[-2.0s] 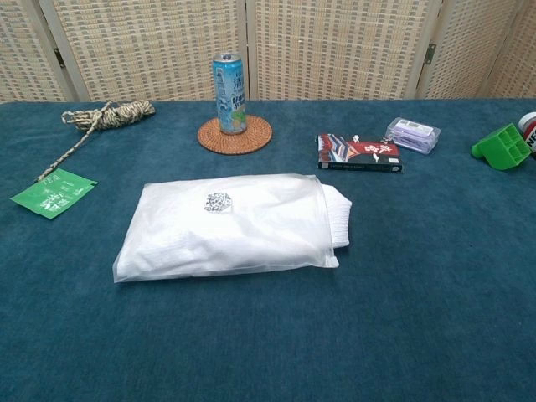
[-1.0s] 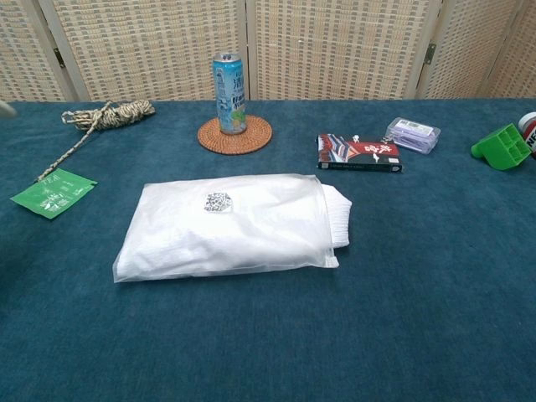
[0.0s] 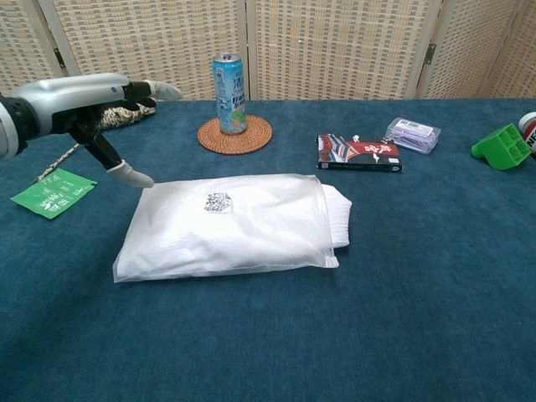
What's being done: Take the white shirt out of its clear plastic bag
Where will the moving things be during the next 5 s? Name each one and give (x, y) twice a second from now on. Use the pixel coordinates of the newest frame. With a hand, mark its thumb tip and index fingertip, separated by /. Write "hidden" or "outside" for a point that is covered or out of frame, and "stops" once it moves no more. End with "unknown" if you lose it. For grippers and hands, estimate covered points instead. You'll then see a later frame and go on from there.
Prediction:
clear plastic bag: (229, 227) (229, 227) (229, 227) (229, 228) (226, 234) (219, 233) (214, 219) (214, 193) (217, 177) (224, 169) (232, 169)
white shirt: (235, 226) (235, 226) (235, 226) (235, 227) (231, 232) (224, 230) (219, 216) (219, 191) (222, 174) (229, 166) (236, 166)
left hand: (152, 183)/(181, 96) (195, 209)/(235, 121) (224, 226)/(263, 143) (226, 249)/(265, 170) (228, 252)/(264, 178) (235, 248)/(259, 184) (235, 229)/(255, 163) (231, 207)/(256, 134) (229, 191)/(257, 116) (228, 184)/(256, 107) (225, 182)/(247, 103)
right hand: outside outside outside outside outside outside outside (463, 129)/(435, 58) (424, 128)/(396, 59) (376, 125)/(350, 64) (339, 116)/(319, 78)

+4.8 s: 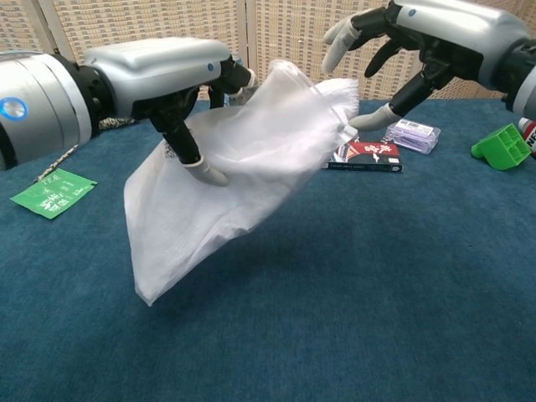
clear plastic bag: (229, 168) (235, 170) (231, 169) (231, 168) (222, 180) (232, 196) (259, 200) (279, 200) (290, 202) stops
white shirt: (234, 165) (239, 168) (235, 167) (235, 166) (230, 176) (239, 191) (264, 196) (283, 197) (294, 199) stops
left hand: (226, 182)/(250, 103) (223, 182)/(243, 103) (217, 180)/(239, 102) (217, 178)/(237, 102) (207, 186)/(224, 114) (181, 200)/(220, 115) (165, 213)/(203, 139) (183, 236)/(214, 180) (217, 264)/(250, 213) (244, 283)/(268, 240) (250, 290)/(271, 252)
right hand: (351, 123)/(325, 70) (321, 106)/(311, 89) (326, 124)/(311, 100) (326, 112)/(313, 102) (324, 89)/(313, 92) (328, 89)/(319, 91) (358, 102)/(349, 105) (384, 113)/(375, 117) (396, 119)/(388, 123) stops

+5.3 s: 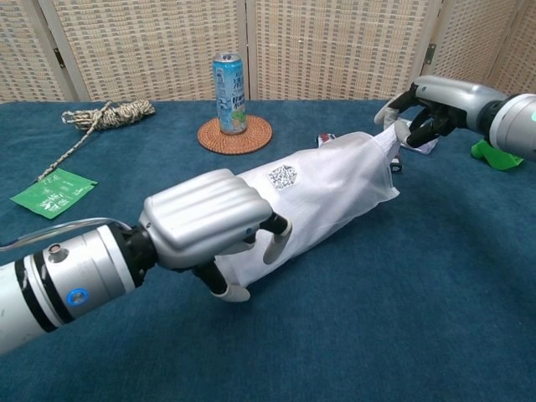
clear plastic bag: (293, 203) (293, 204) (293, 204) (294, 205) (296, 205) (296, 205) (297, 204) (298, 202) (297, 200) (292, 192) (259, 189)
white shirt: (296, 200) (296, 201) (297, 201) (299, 201) (300, 202) (301, 202) (302, 200) (303, 199) (303, 197) (311, 184) (329, 168)
left hand: (249, 296)/(267, 262) (240, 301)/(254, 269) (226, 303)/(242, 272) (230, 300)/(244, 270) (231, 300)/(242, 271) (233, 296)/(242, 271) (237, 288)/(240, 273) (240, 282)/(238, 276) (240, 277)/(237, 273) (206, 251)/(205, 246) (155, 232)/(154, 226)
right hand: (398, 123)/(389, 128) (397, 126)/(388, 130) (398, 126)/(388, 130) (401, 125)/(391, 129) (403, 126)/(393, 130) (404, 126)/(393, 131) (405, 128)/(394, 133) (406, 129)/(394, 133) (406, 127)/(394, 132) (414, 104)/(404, 108) (428, 75)/(417, 80)

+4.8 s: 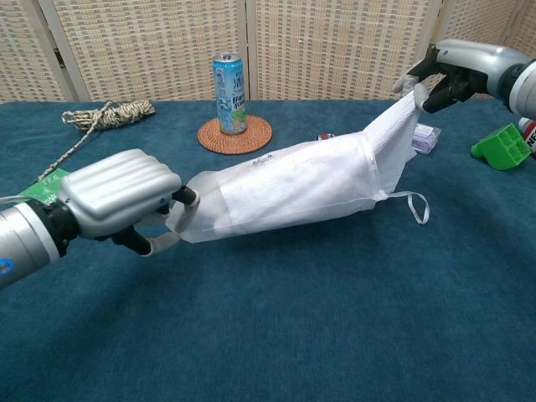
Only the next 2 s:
clear plastic bag: (279, 189) (230, 189) (165, 188) (138, 178) (141, 187)
white shirt: (316, 177) (349, 154) (367, 172) (369, 169) (366, 204)
left hand: (178, 236)/(177, 230) (122, 225)/(121, 220) (64, 207)/(61, 202) (36, 199)/(36, 193) (8, 218)/(52, 128)
right hand: (418, 86)/(408, 91) (442, 57)/(430, 63) (466, 39)/(454, 44) (477, 37)/(463, 42) (500, 94)/(491, 40)

